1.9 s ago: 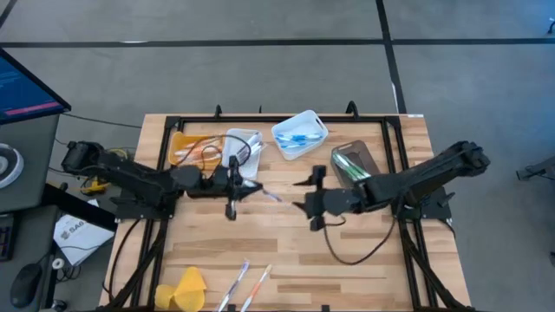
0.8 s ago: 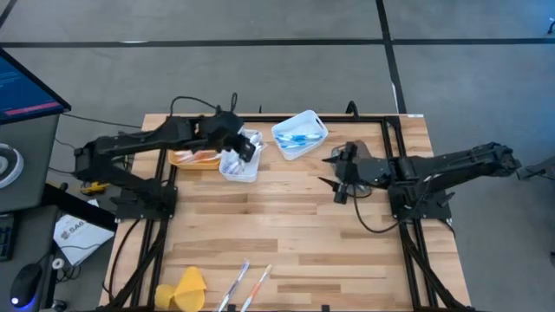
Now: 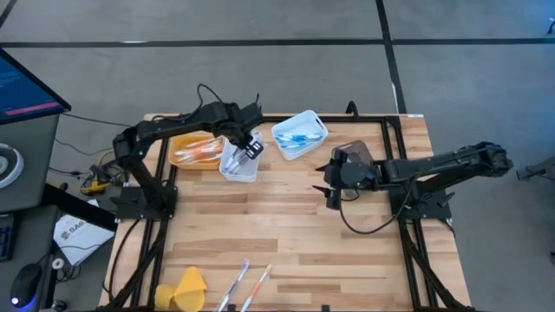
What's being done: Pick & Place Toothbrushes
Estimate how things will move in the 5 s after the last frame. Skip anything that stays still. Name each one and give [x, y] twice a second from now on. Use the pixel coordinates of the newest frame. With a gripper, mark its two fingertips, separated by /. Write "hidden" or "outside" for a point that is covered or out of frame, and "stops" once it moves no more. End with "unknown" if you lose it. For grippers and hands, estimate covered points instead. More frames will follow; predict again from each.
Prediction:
robot's left gripper: [245, 140]/[245, 140] [245, 145]/[245, 145] [245, 149]/[246, 149] [244, 149]/[248, 153] [248, 168]/[253, 173] [265, 244]/[267, 252] [265, 262]/[266, 270] [237, 271]/[238, 278] [260, 289]/[259, 293] outside [280, 304]/[280, 304]

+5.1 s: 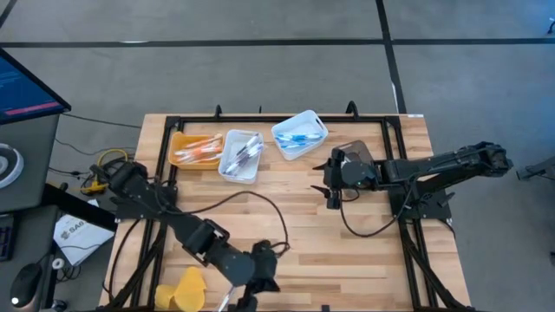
robot's left gripper: [279, 295]/[279, 295] [277, 307]/[277, 307] [258, 288]/[258, 289] [267, 298]/[267, 298] [268, 295]/[270, 299] [268, 288]/[274, 300] [261, 281]/[267, 290] [260, 280]/[265, 288] [259, 280]/[260, 282] [264, 266]/[265, 266] [238, 183]/[238, 183]
robot's right gripper: [311, 185]/[313, 169] [315, 205]/[314, 189] [327, 236]/[322, 219] [332, 242]/[326, 226] [331, 241]/[326, 225] [331, 241]/[326, 225] [331, 241]/[326, 225] [331, 241]/[326, 225] [331, 241]/[326, 225] [331, 241]/[325, 225] [325, 236]/[318, 220]

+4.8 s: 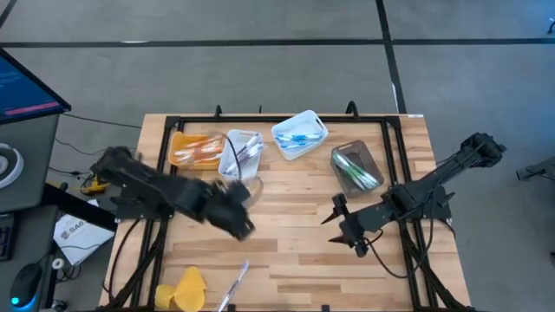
orange and white toothbrush: hidden hidden hidden [212, 133] [205, 136] [198, 144] [197, 149] stops
robot's left gripper: [248, 216]/[248, 216] [232, 159]/[232, 159] [226, 139]/[226, 139] [219, 128]/[219, 128] [213, 131]/[213, 131] [206, 139]/[206, 139] [207, 146]/[207, 146] [204, 151]/[205, 152] [204, 149]/[206, 153] [207, 143]/[210, 151] [224, 176]/[226, 183]
robot's right gripper: [329, 240]/[322, 224] [319, 225]/[314, 209] [312, 195]/[310, 179] [317, 189]/[316, 174] [317, 201]/[315, 186] stops

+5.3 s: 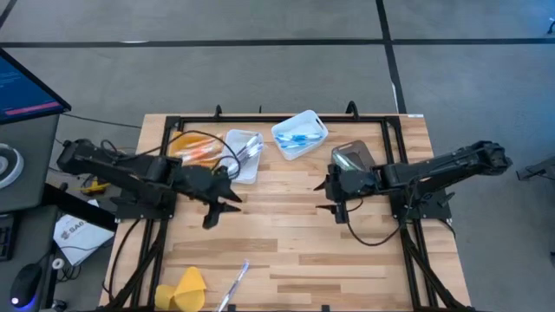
purple and white toothbrush: [233, 286] [233, 286] [233, 286] [233, 286] [234, 287] [234, 289] [234, 288] [232, 286] [231, 283] [235, 274] [246, 237]
robot's left gripper: [241, 199]/[240, 207] [251, 232]/[250, 239] [262, 275]/[259, 283] [259, 289]/[258, 297] [238, 272]/[241, 278] [235, 270]/[242, 279] [236, 276]/[243, 285] [237, 273]/[242, 283] [237, 274]/[238, 276] [242, 270]/[242, 270] [258, 244]/[258, 244]
robot's right gripper: [316, 205]/[314, 190] [316, 216]/[314, 201] [317, 229]/[313, 213] [311, 239]/[306, 223] [308, 247]/[304, 231] [311, 255]/[306, 239] [311, 256]/[306, 240] [311, 256]/[306, 240] [315, 262]/[309, 246] [319, 281]/[311, 264] [335, 305]/[322, 288]

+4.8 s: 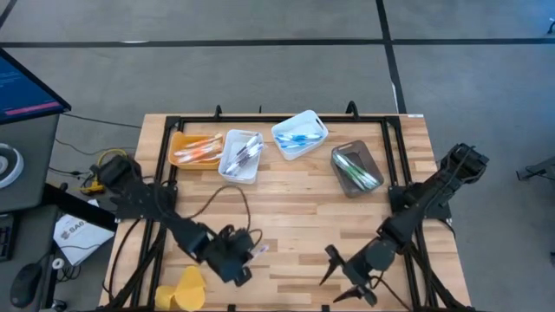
purple and white toothbrush: [244, 263] [250, 198] [245, 165] [242, 152] [243, 154] [247, 157] stops
robot's left gripper: [251, 259]/[251, 259] [263, 200]/[263, 200] [257, 143]/[257, 143] [252, 148]/[252, 148] [251, 151]/[252, 151] [249, 148]/[252, 151] [244, 136]/[247, 139] [226, 147]/[226, 147] [222, 164]/[222, 164] [222, 171]/[222, 171] [223, 177]/[223, 177]
robot's right gripper: [332, 302]/[320, 285] [335, 303]/[323, 286] [323, 278]/[312, 263] [322, 249]/[315, 233] [320, 247]/[313, 231] [320, 248]/[314, 231] [318, 232]/[314, 221] [338, 212]/[338, 212] [343, 196]/[343, 196] [342, 186]/[342, 186] [340, 187]/[340, 187]

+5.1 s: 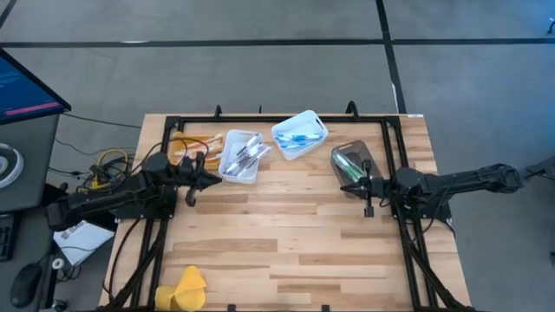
robot's left gripper: [223, 179]/[223, 179] [222, 183]/[222, 183] [222, 183]/[222, 183] [221, 197]/[221, 197] [217, 210]/[217, 210] [212, 208]/[212, 208] [207, 206]/[207, 206] [209, 206]/[209, 206] [206, 205]/[206, 206] [201, 203]/[201, 203] [213, 165]/[213, 165]
robot's right gripper: [340, 188]/[340, 188] [340, 188]/[340, 188] [340, 188]/[340, 188] [348, 181]/[348, 181] [355, 177]/[355, 177] stops

